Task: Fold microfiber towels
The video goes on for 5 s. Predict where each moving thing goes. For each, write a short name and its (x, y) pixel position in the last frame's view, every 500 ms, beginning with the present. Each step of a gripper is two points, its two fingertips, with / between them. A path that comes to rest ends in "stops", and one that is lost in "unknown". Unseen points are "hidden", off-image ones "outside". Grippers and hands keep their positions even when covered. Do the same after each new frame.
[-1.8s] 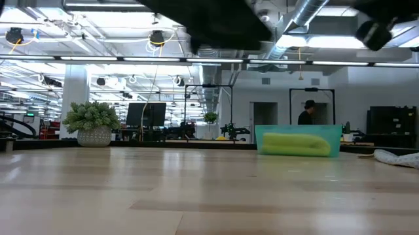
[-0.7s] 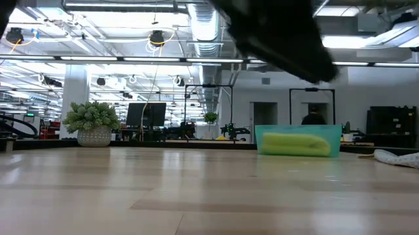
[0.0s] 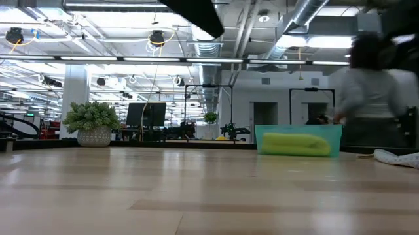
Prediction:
white waffle-weave towel: (409, 159) (409, 159) (393, 134) (353, 112) (286, 112) (310, 133) (318, 147) (321, 147) (290, 106) (255, 72) (226, 59)
robot's left gripper: (219, 33)/(221, 34) (183, 32)/(182, 35) (179, 28)/(179, 30) (181, 10)/(183, 14) (160, 15)/(167, 17) (153, 85)/(158, 92) (149, 141)/(145, 154) (169, 165)/(167, 175) (154, 102)/(154, 102) outside outside
robot's right gripper: outside outside/(413, 153) outside (314, 62)/(314, 62) (289, 7)/(289, 7) (336, 57)/(332, 58) (346, 83)/(340, 83) (354, 82)/(349, 83) (347, 2)/(343, 5) outside outside

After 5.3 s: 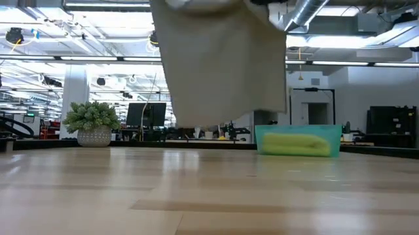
white waffle-weave towel: (221, 59) (202, 112) (193, 137) (193, 147) (193, 149) (193, 149) (192, 147) (191, 144) (190, 141) (204, 139) (228, 137)
robot's left gripper: outside (110, 56)/(110, 56) (94, 85)/(94, 85) (94, 85)/(94, 85) (94, 84)/(94, 84) (94, 84)/(94, 84) (95, 84)/(95, 84) (95, 84)/(95, 84) (94, 84)/(94, 84) (87, 87)/(87, 87) (60, 80)/(60, 80)
robot's right gripper: outside (231, 61)/(231, 61) (270, 147)/(264, 143) (267, 149)/(258, 141) (258, 154)/(251, 145) (255, 134)/(250, 129) (258, 144)/(254, 139) (257, 155)/(254, 150) (247, 148)/(247, 148) (262, 57)/(261, 58) (388, 52)/(381, 54)

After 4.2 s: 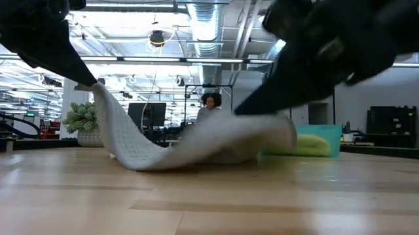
white waffle-weave towel: (190, 140) (214, 138) (238, 136) (262, 134) (258, 134) (256, 136) (260, 144) (263, 153) (264, 158) (262, 159) (229, 160)
robot's left gripper: (94, 83)/(94, 83) (83, 87)/(83, 87) (60, 63)/(60, 63) (114, 39)/(114, 39) (160, 76)/(160, 76) (170, 84)/(170, 84) (174, 92)/(174, 92) (171, 101)/(175, 101) (178, 119)/(181, 118) (162, 161)/(162, 161) (130, 162)/(131, 162)
robot's right gripper: (238, 119)/(238, 119) (309, 39)/(306, 41) (400, 51)/(398, 52) (361, 56)/(360, 57) (339, 114)/(339, 114) (339, 116)/(339, 115) (345, 127)/(345, 127) (342, 136)/(345, 133) (356, 140)/(360, 134) (326, 106)/(328, 104) (237, 92)/(235, 95)

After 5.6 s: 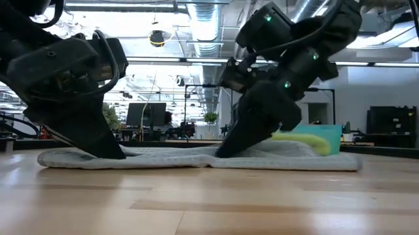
white waffle-weave towel: (203, 157) (193, 159) (189, 159) (178, 156) (177, 157) (177, 158) (178, 158) (179, 160) (177, 163) stops
robot's left gripper: (117, 164)/(117, 164) (108, 165)/(108, 165) (104, 165)/(104, 165) (102, 166)/(102, 166) (100, 167)/(100, 167) (100, 167)/(100, 167) (94, 157)/(94, 157) (91, 137)/(90, 136) (54, 145)/(30, 134) (6, 142)/outside (2, 185)/outside
robot's right gripper: (216, 156)/(216, 155) (236, 138)/(238, 136) (232, 153)/(230, 149) (234, 148)/(236, 145) (255, 112)/(253, 112) (316, 138)/(307, 137) (353, 176)/(340, 173) (365, 131)/(349, 132) (354, 138)/(330, 136) (354, 175)/(324, 163) (352, 179)/(326, 169)

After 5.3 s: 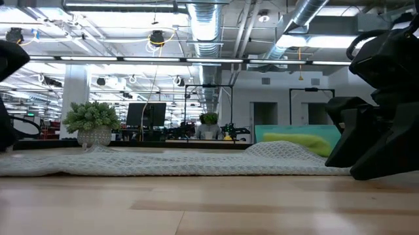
white waffle-weave towel: (177, 163) (177, 163) (182, 138) (187, 111) (201, 105) (211, 116) (218, 130) (203, 138) (203, 145) (207, 149) (211, 152)
robot's left gripper: (3, 146)/outside (14, 166)/outside outside (27, 89)/(27, 89) (117, 42)/(117, 42) (128, 50)/(128, 50) (81, 84)/(81, 84) (85, 105)/(85, 105) (104, 115)/(104, 115) (102, 117)/(103, 120) (109, 108)/(110, 118)
robot's right gripper: (353, 179)/(327, 170) (353, 181)/(328, 172) (341, 182)/(332, 179) (321, 80)/(321, 80) (282, 60)/(282, 60) (288, 57)/(288, 57) (341, 90)/(341, 90) (306, 120)/(306, 120) (297, 129)/(297, 129) (292, 139)/(292, 138) (299, 137)/(299, 136)

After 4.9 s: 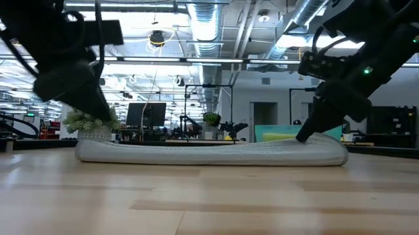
white waffle-weave towel: (211, 152) (214, 153) (217, 154) (219, 154) (218, 154) (216, 154) (217, 153) (218, 151) (219, 149) (212, 142) (201, 141)
robot's left gripper: (106, 112)/(106, 122) (115, 95)/(117, 102) (123, 132)/(124, 135) (135, 120)/(135, 122) (151, 105)/(152, 107) (145, 122)/(145, 124) (141, 127)/(141, 129) (142, 123)/(141, 125) (126, 148)/(125, 150) (144, 162)/(143, 163) (152, 163)/(152, 165)
robot's right gripper: (297, 139)/(297, 137) (302, 114)/(303, 114) (309, 139)/(309, 139) (311, 129)/(313, 129) (328, 124)/(337, 130) (322, 157)/(335, 161) (328, 165)/(331, 166) (329, 134)/(330, 134) (298, 115)/(298, 115) (242, 87)/(242, 87) (188, 85)/(189, 86)

